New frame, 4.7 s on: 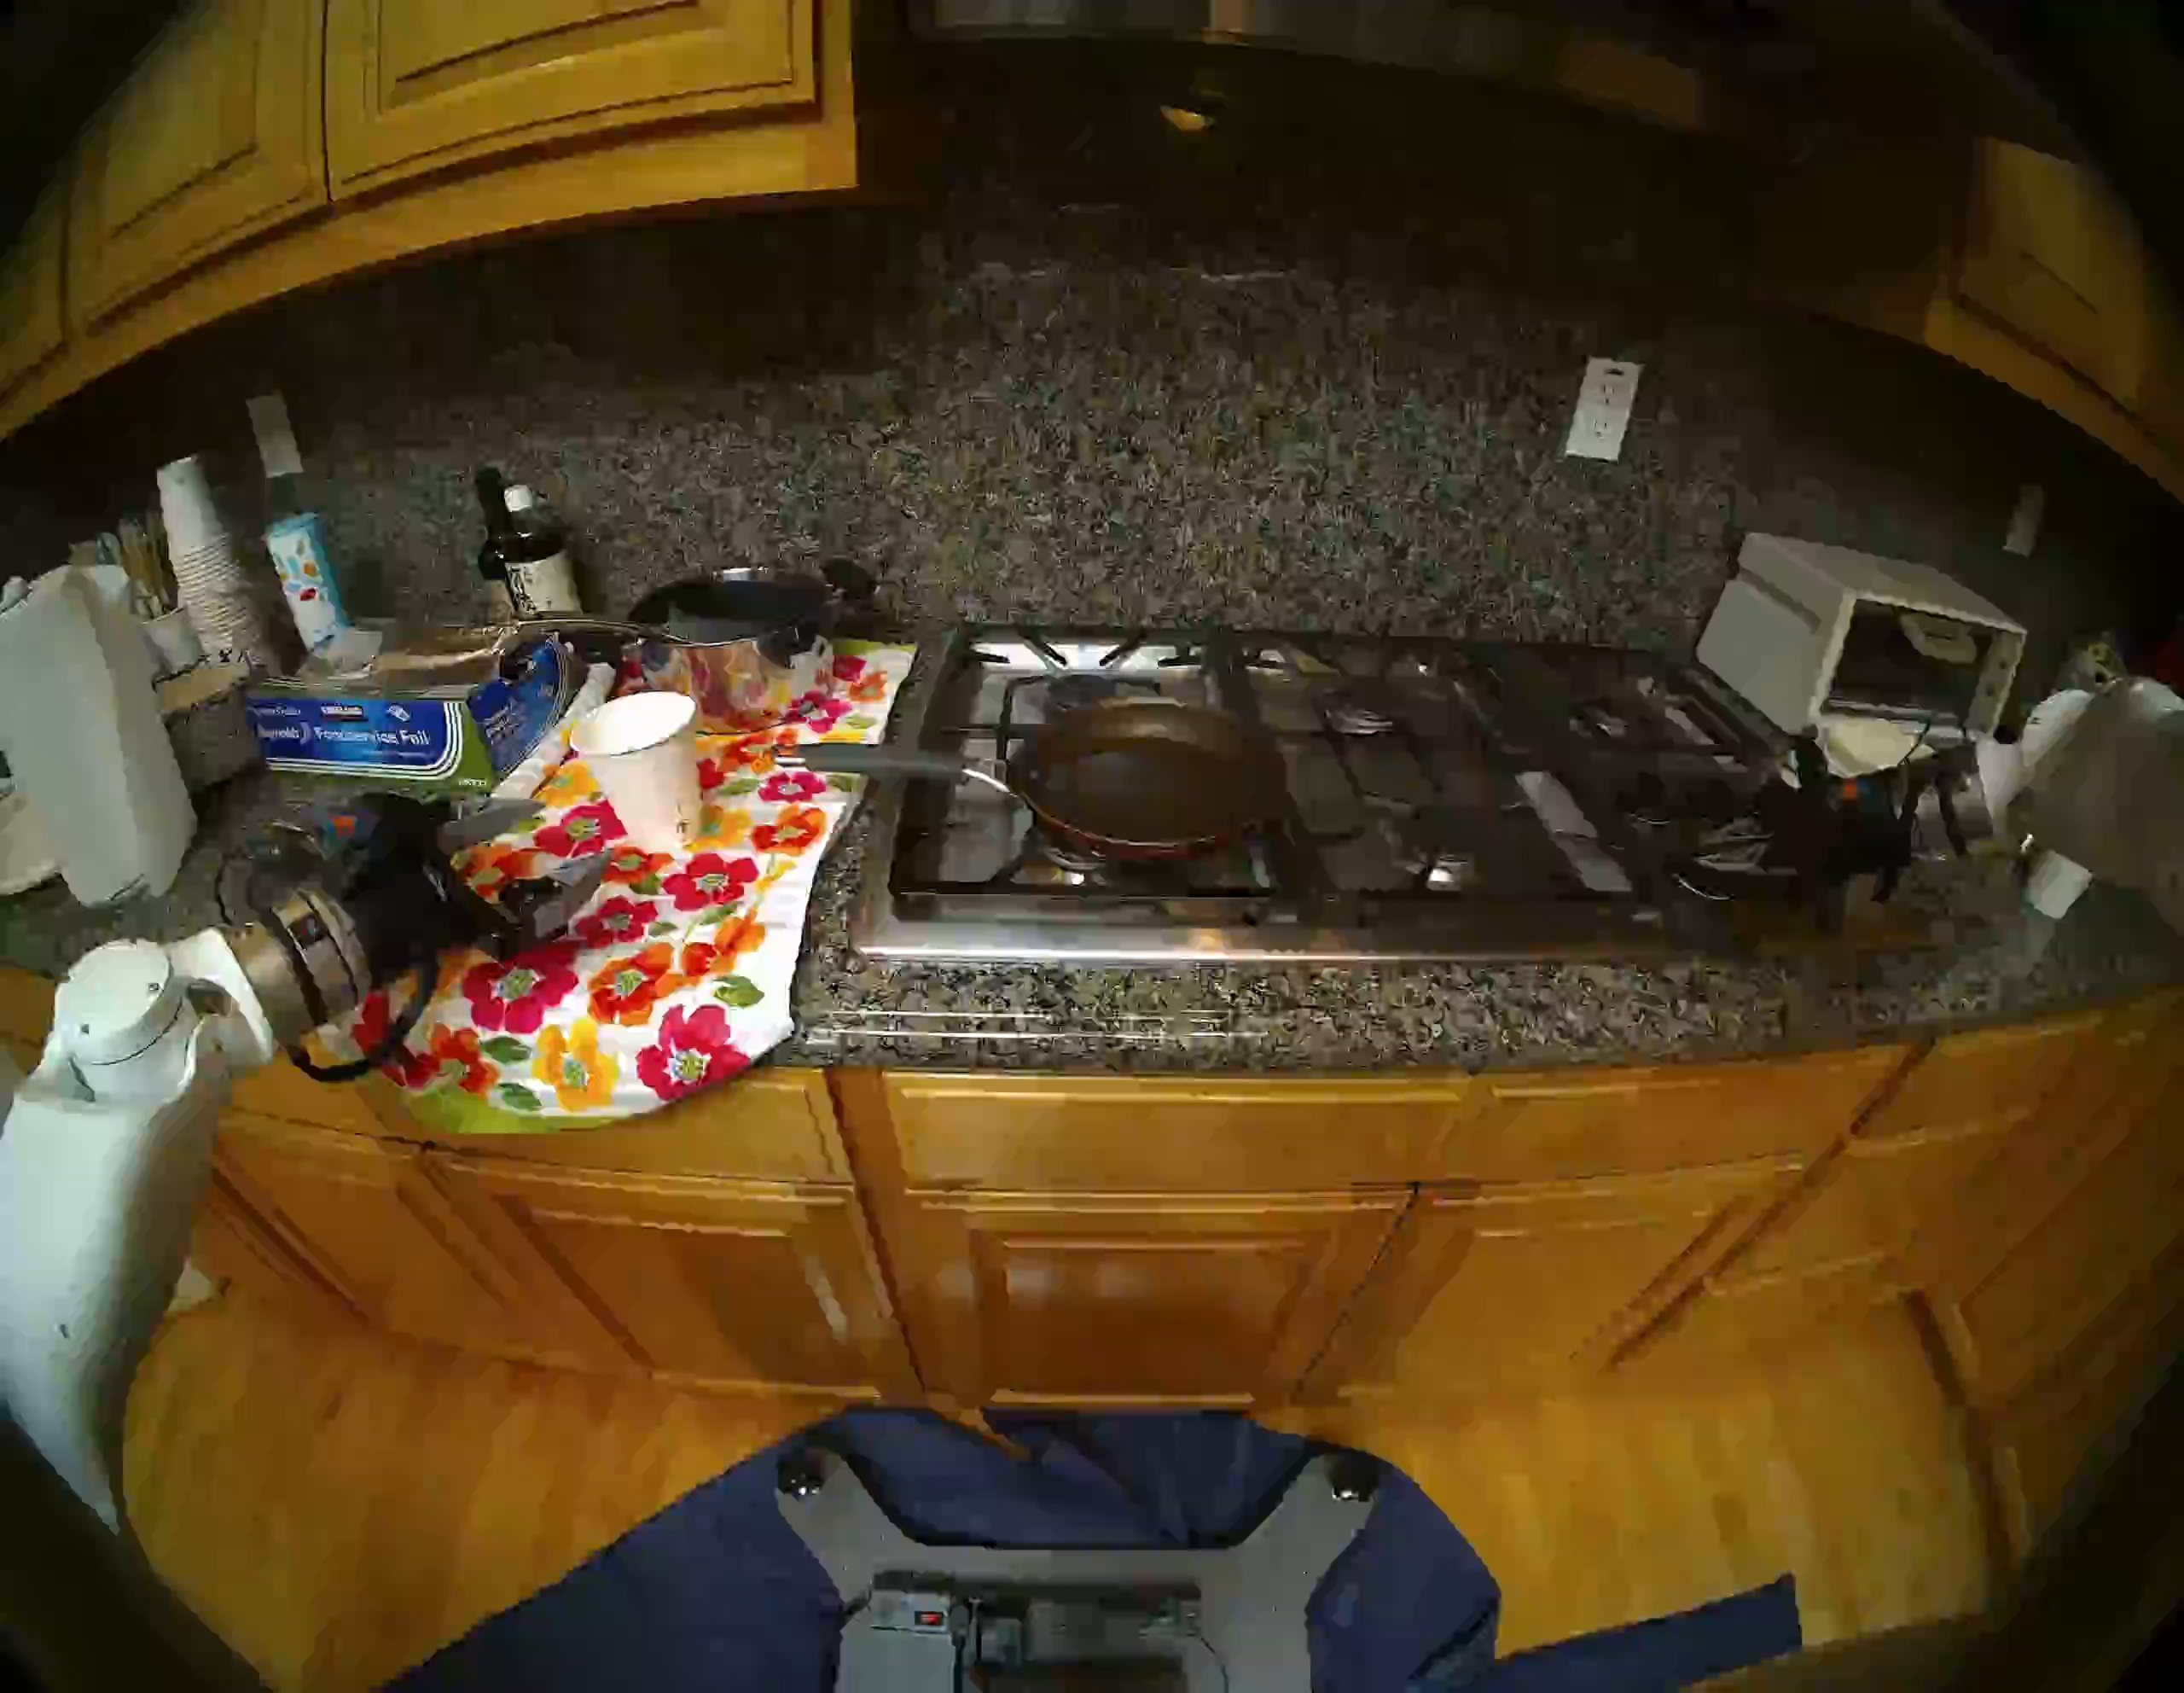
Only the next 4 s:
robot's right gripper: (1756, 853)/(1756, 855) (1758, 854)/(1758, 857) (1759, 855)/(1759, 857) (1760, 854)/(1761, 857) (1762, 854)/(1763, 857) (1765, 855)/(1766, 857) (1770, 855)/(1771, 858) (1855, 855)/(1859, 865) (1913, 793)/(1947, 881)

